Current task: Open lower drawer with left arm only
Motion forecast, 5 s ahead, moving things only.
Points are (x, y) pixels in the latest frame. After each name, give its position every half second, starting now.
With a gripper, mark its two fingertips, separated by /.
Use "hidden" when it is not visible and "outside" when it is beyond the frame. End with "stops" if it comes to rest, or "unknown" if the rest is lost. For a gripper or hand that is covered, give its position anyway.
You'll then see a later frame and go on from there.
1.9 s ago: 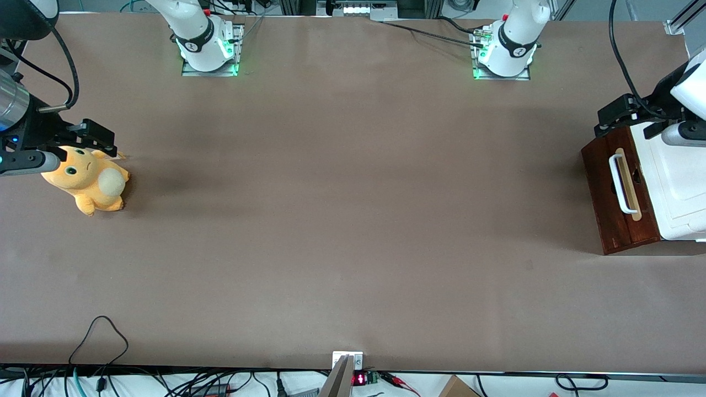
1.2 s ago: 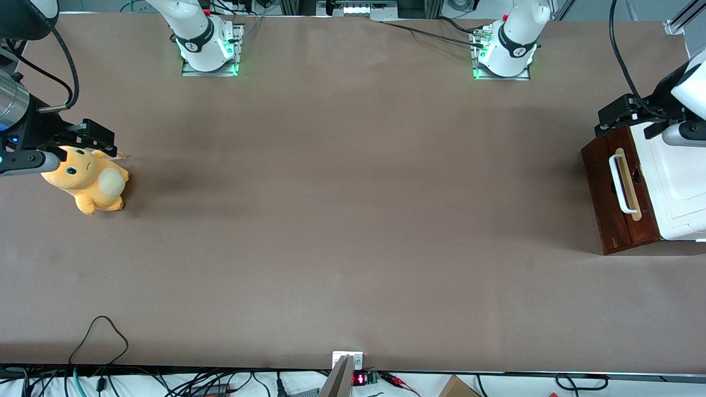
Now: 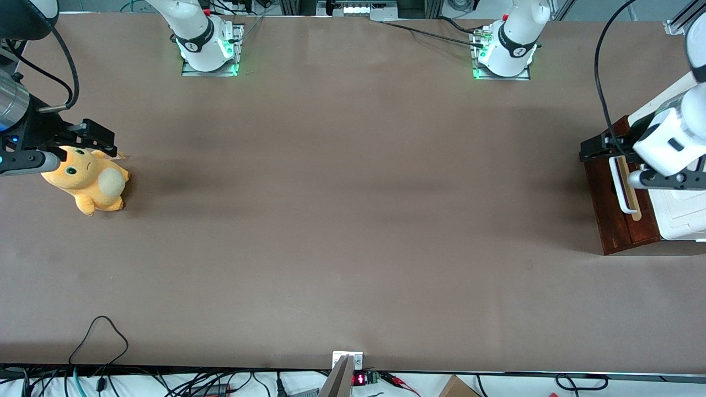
gripper: (582, 158)/(625, 159) (566, 168)/(610, 169) (560, 174)/(602, 175) (574, 180)/(611, 178) (581, 179)/(612, 175) (580, 181)/(607, 178) (583, 179)/(607, 176) (589, 181)/(611, 177) (595, 182)/(618, 178) (599, 183)/(623, 179) (607, 182)/(631, 178)

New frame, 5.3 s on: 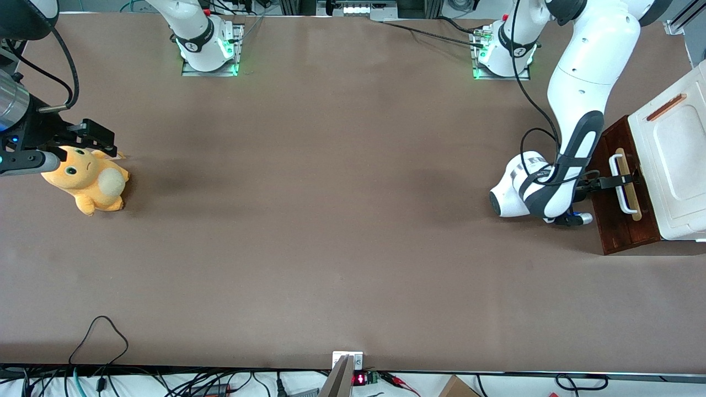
gripper: (608, 181)/(632, 178) (614, 180)/(635, 176) (616, 179)/(634, 176) (617, 180)/(632, 177) (618, 180)/(630, 178) (620, 179)/(630, 177) (623, 178)/(630, 177) (624, 178)/(630, 176) (624, 178)/(629, 177) (621, 178)/(627, 177) (615, 178)/(620, 177)

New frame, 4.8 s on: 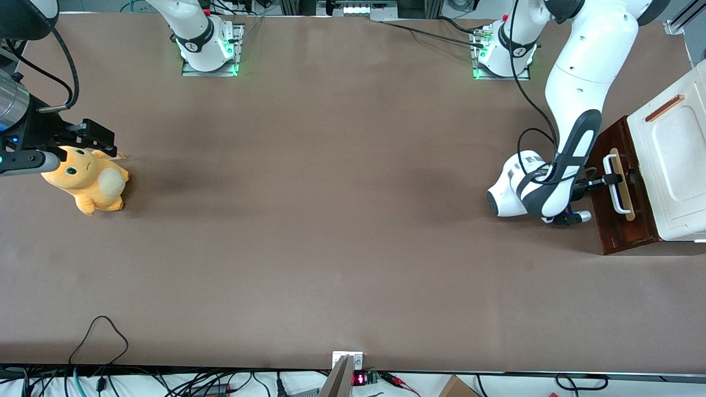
wooden drawer with white handle: (630, 182) (627, 182) (623, 182) (621, 182) (619, 182) (616, 182) (613, 182) stops
gripper: (618, 178)/(623, 177) (613, 178)/(619, 177) (608, 178)/(613, 177) (604, 178)/(609, 176) (598, 177)/(603, 176) (593, 177)/(598, 176) (586, 177)/(591, 175) (583, 176)/(588, 174) (580, 175)/(585, 173) (559, 166)/(572, 162) (556, 165)/(576, 160)

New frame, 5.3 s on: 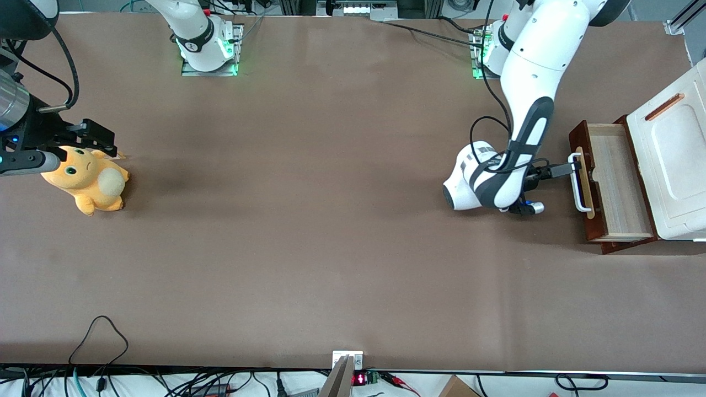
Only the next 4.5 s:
gripper: (559, 167)/(581, 164) (553, 177)/(585, 174) (564, 186)/(604, 182) (569, 186)/(611, 177) (586, 182)/(629, 176) (586, 176)/(631, 175) (594, 168)/(639, 169) (588, 157)/(632, 158) (585, 149)/(628, 150) (594, 149)/(639, 150)

